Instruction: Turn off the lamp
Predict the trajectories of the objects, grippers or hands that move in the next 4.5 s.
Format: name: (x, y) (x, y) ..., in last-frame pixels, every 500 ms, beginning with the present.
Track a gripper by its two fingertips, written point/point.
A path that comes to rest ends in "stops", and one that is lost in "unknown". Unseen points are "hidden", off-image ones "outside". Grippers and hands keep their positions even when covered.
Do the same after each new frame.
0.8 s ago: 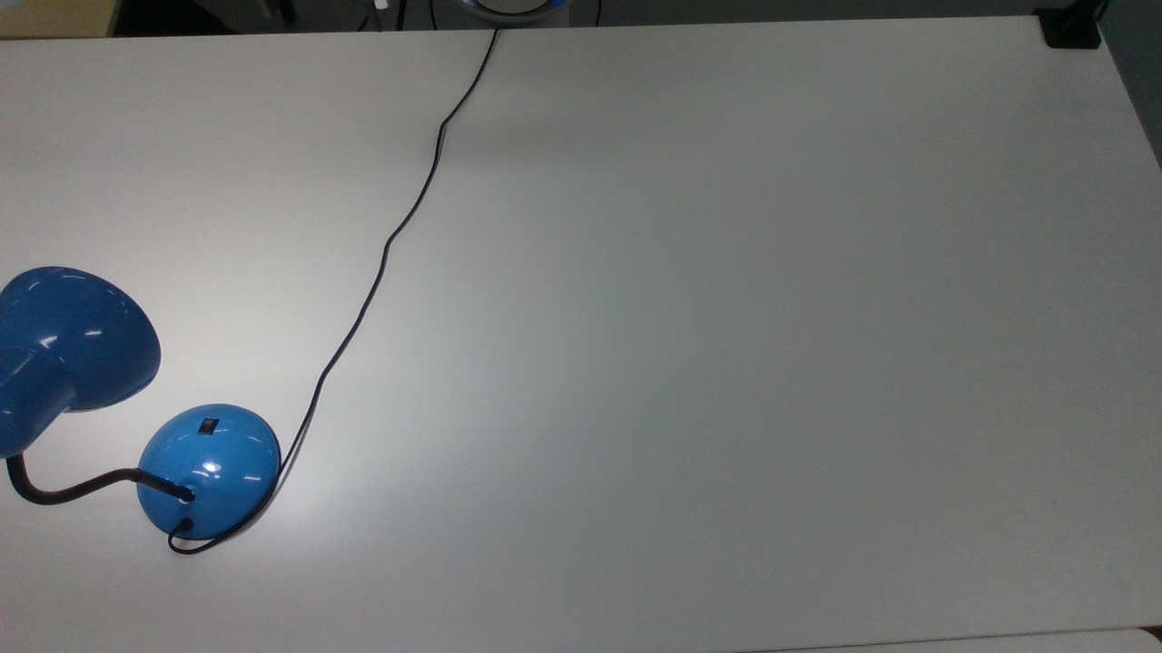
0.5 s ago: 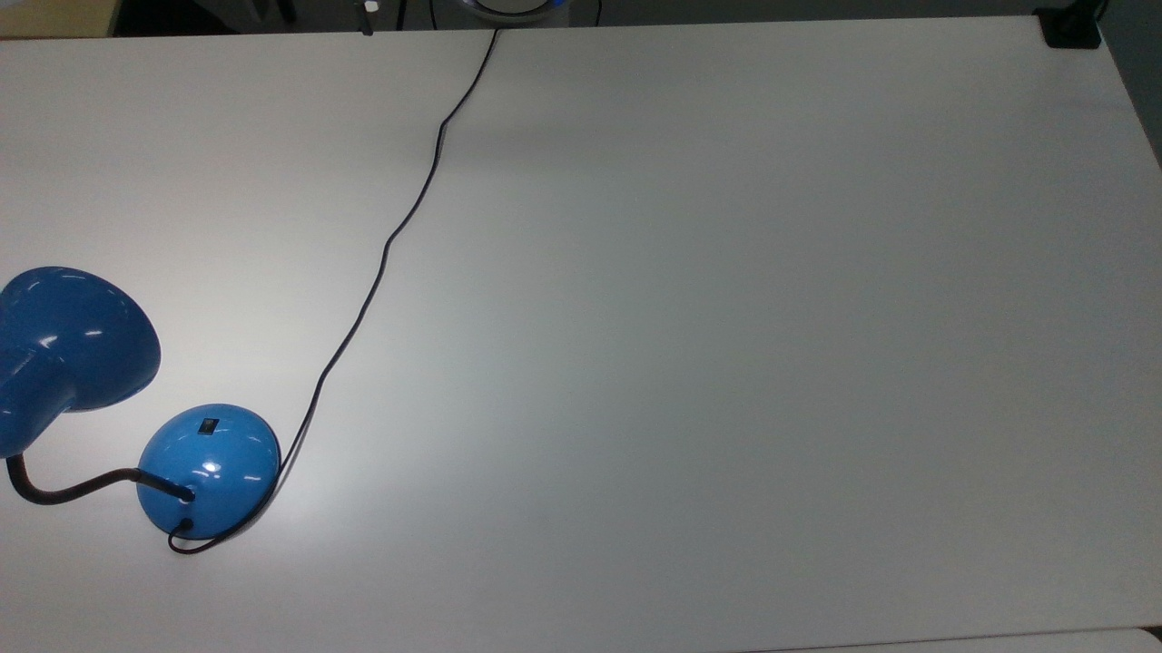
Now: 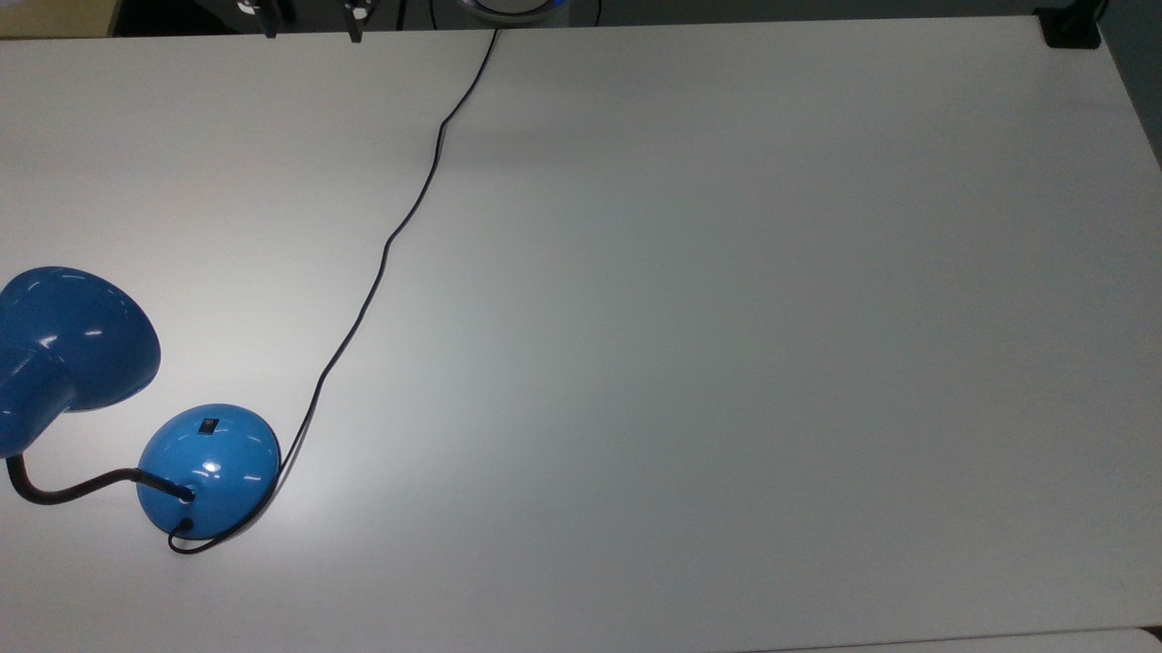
gripper: (276, 36)/(352, 39) (234, 191)/(235, 191) (205, 332)/(206, 332) (206, 378)/(207, 378) (196, 409)/(197, 409) (197, 419)/(198, 419) (203, 421)/(204, 421) (205, 420)/(206, 420) (216, 378)/(217, 378) (328, 191)/(340, 192)

